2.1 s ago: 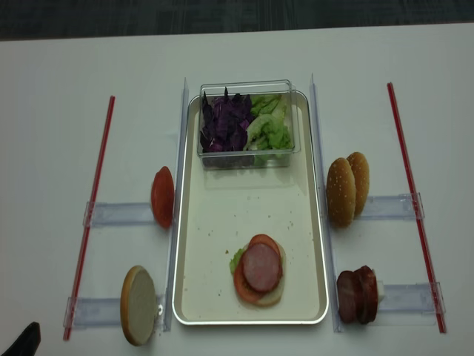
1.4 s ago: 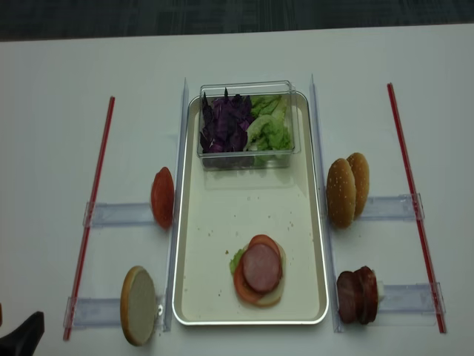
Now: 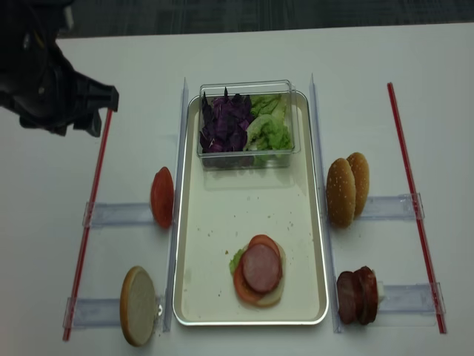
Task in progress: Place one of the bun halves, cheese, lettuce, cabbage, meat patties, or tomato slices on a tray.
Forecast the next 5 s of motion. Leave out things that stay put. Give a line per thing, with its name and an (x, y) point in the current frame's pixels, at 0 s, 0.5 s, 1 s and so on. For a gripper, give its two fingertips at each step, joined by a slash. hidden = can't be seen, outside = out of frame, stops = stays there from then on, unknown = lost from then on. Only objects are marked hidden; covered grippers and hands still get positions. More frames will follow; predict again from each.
purple cabbage pieces: (221, 131) (221, 131) (221, 131) (221, 131) (221, 131) (221, 131) (221, 131) (221, 129) (221, 128) (221, 124) (222, 115)
black robot gripper: (63, 135)/(97, 136) (91, 94)/(121, 95) (118, 76)/(146, 77) (178, 84)/(204, 90) (207, 112)/(230, 114) (208, 122)/(231, 125) (210, 133)/(232, 135) (213, 130)/(229, 132) (216, 128)/(225, 129) (218, 122)/(224, 123) (219, 113)/(225, 114)

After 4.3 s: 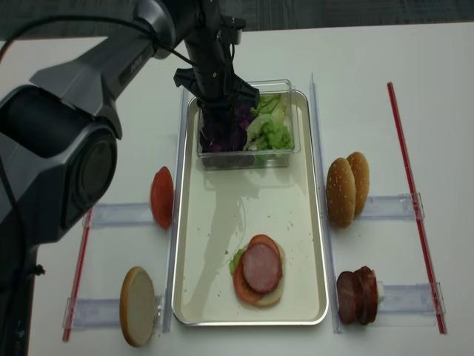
purple cabbage pieces: (221, 128) (221, 119) (222, 111) (221, 104) (216, 117) hidden hidden hidden hidden hidden (259, 267)
black robot gripper: (218, 126)/(224, 127) (219, 117)/(224, 118) (220, 108)/(225, 109) (220, 102)/(225, 103) (215, 114)/(220, 116) (219, 163)/(224, 166) (239, 210)/(244, 214) (240, 246)/(245, 250) (244, 260)/(249, 264) (252, 262)/(257, 266) (256, 264)/(261, 267)

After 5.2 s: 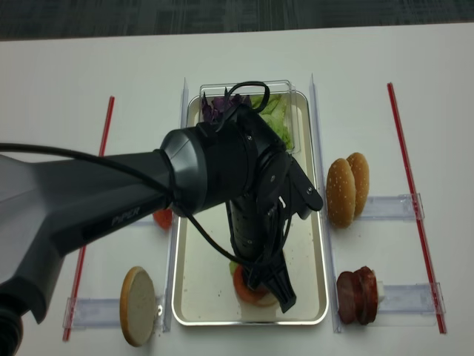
black robot gripper: (256, 264)/(261, 268) (257, 264)/(262, 268) (257, 264)/(262, 268) (257, 264)/(262, 268) (256, 261)/(261, 266) (256, 258)/(261, 263) (254, 257)/(264, 264) (250, 252)/(268, 266) (248, 246)/(274, 265) (248, 244)/(275, 263) (249, 241)/(276, 261)

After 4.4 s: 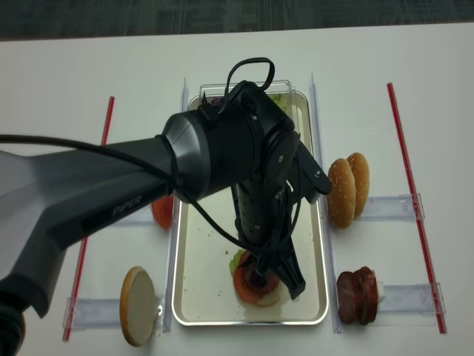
black robot gripper: (248, 245)/(275, 264) (249, 242)/(276, 262) (249, 240)/(277, 259) (252, 229)/(280, 250) (238, 206)/(267, 225) (190, 151)/(217, 168) (146, 149)/(177, 161) (103, 154)/(138, 162) (62, 164)/(101, 167) (38, 227)/(81, 233) (20, 281)/(66, 288)

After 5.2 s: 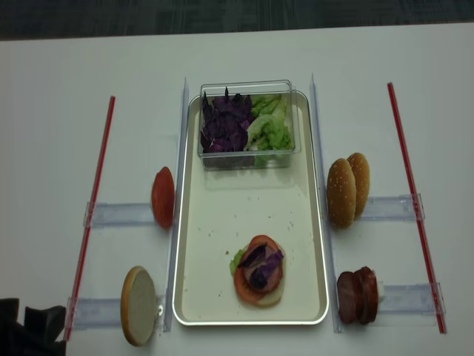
black robot gripper: (13, 301)/(61, 309) (8, 305)/(52, 313) (3, 310)/(42, 317) (0, 312)/(36, 320) stops

